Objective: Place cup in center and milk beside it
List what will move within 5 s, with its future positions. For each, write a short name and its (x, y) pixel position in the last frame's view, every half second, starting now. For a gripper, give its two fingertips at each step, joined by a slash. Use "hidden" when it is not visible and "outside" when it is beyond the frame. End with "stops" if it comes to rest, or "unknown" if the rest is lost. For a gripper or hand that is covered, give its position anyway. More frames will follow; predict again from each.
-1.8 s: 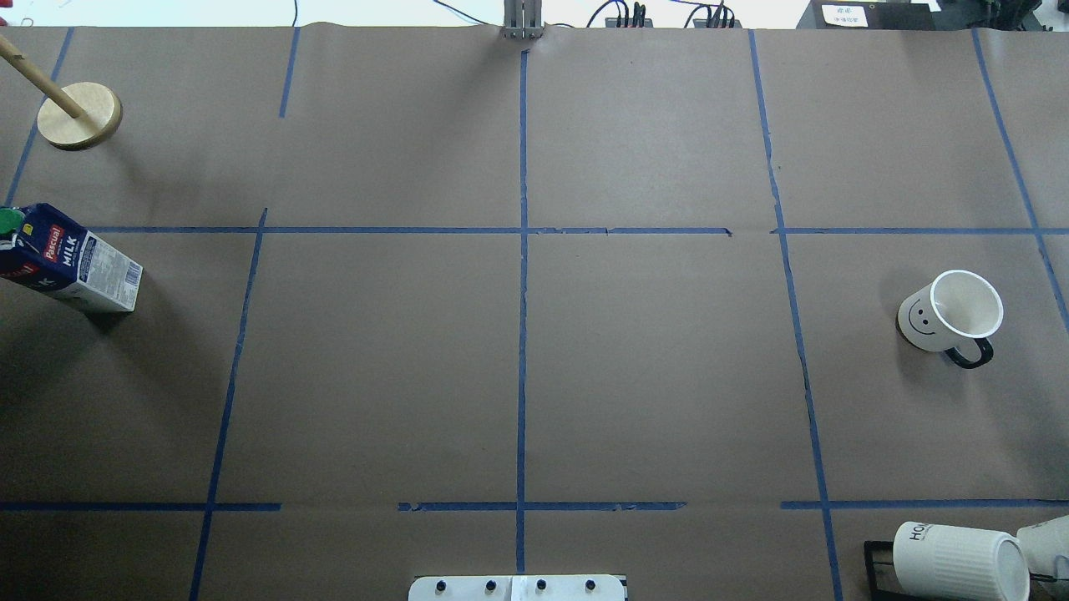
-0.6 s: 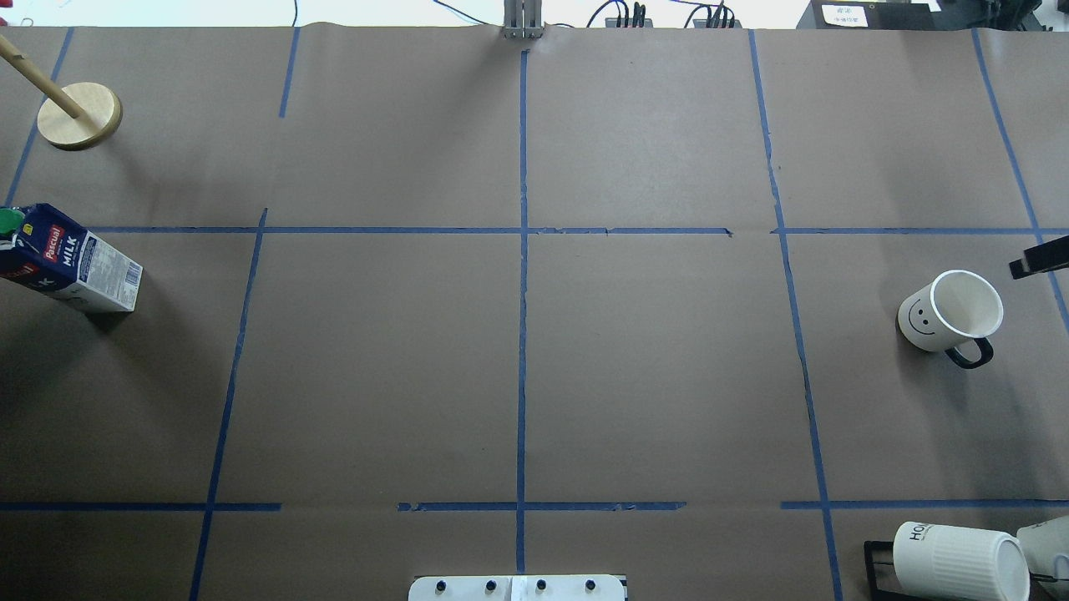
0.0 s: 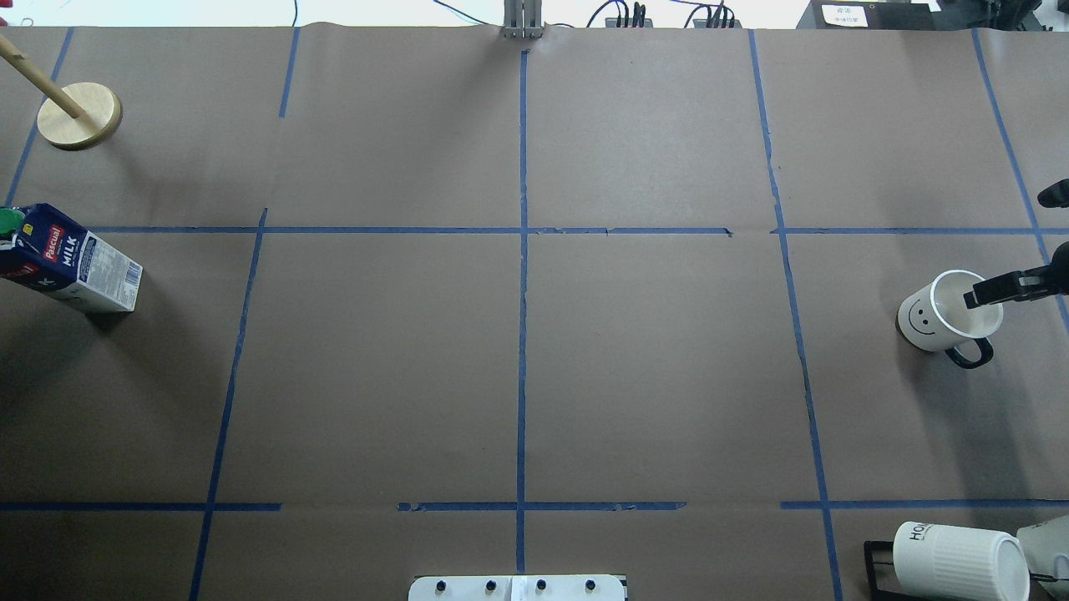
white mug with black handle: (950, 314) (950, 314) (919, 294) (825, 256) (663, 230) (563, 238) (546, 255) stops
robot's right gripper: (965, 302)/(1022, 294) (952, 313)/(1001, 306) (953, 305)/(959, 305) (865, 248)/(868, 248) (670, 222)/(673, 222) (585, 247)/(588, 248) (572, 260)/(576, 261) (559, 238)/(600, 247) (665, 164)/(737, 172) (890, 162)/(964, 156) outside

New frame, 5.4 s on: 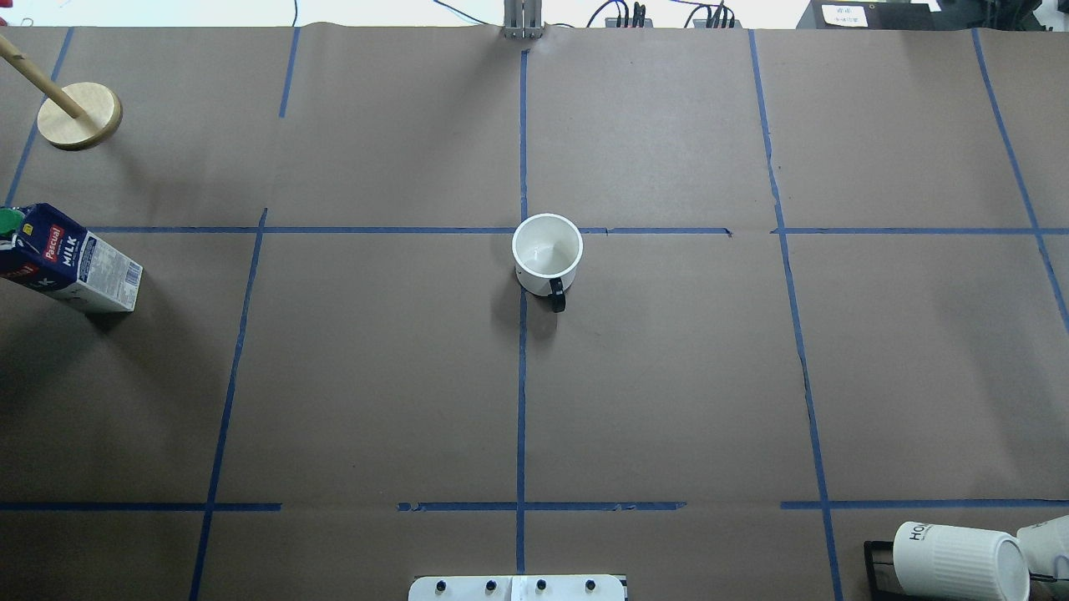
blue and white milk carton: (69, 259) (69, 259) (69, 259) (69, 259) (69, 259) (75, 253) (106, 220) (235, 202) (396, 224) (469, 238) (477, 242)
robot's left gripper: outside outside outside outside/(46, 231) outside/(61, 251) (13, 246)/(72, 253) (66, 210)/(99, 214) (193, 169)/(227, 171) (387, 204)/(420, 202) (457, 219)/(489, 217) (460, 230)/(494, 229)

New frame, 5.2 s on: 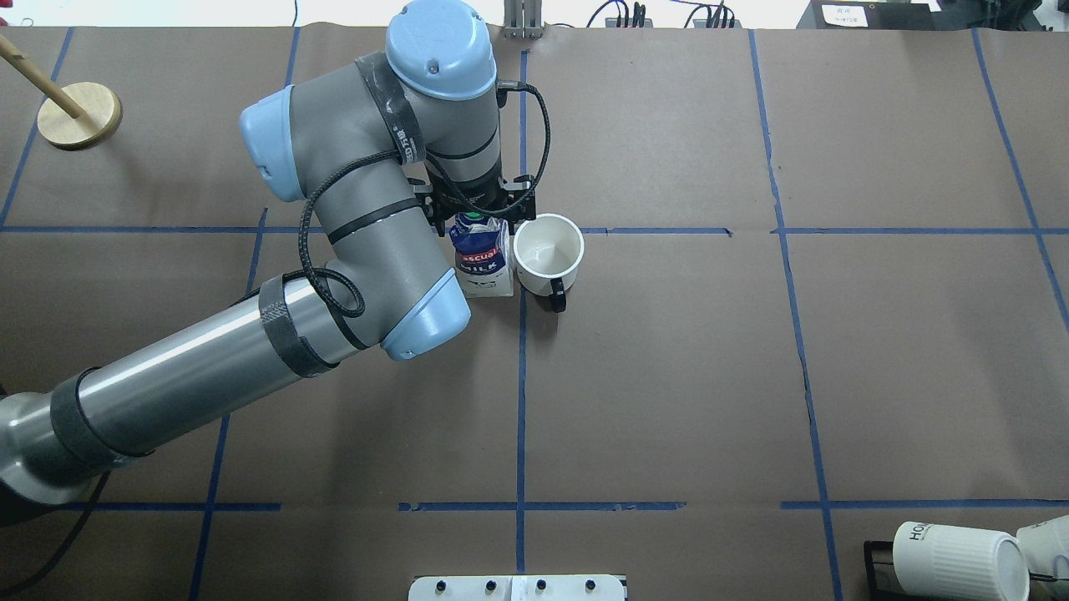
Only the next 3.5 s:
robot's left gripper: (447, 227)/(508, 226) (396, 178)/(472, 187) (168, 108)/(243, 129) outside/(9, 173) outside outside stops

